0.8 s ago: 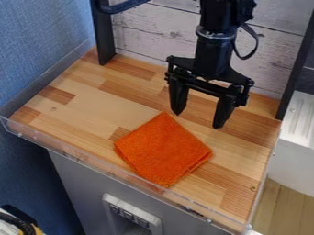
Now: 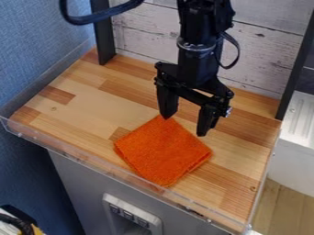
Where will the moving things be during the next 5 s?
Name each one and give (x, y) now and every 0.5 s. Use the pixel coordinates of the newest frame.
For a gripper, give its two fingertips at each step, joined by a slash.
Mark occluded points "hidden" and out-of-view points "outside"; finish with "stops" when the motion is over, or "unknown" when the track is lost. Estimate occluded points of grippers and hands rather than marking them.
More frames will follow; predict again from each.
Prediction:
orange folded cloth: (163, 149) (163, 149) (163, 149) (163, 149) (164, 150) (170, 145) (175, 141) (180, 137) (191, 137) (204, 137) (212, 138)
black robot gripper: (166, 119)/(201, 136) (169, 125)/(186, 134) (170, 134)/(176, 138) (169, 150)/(174, 153) (170, 155)/(175, 157) (175, 149)/(181, 152) (180, 144)/(186, 146) (186, 138)/(192, 140) (190, 130)/(205, 135) (193, 121)/(220, 130) (195, 116)/(229, 127)

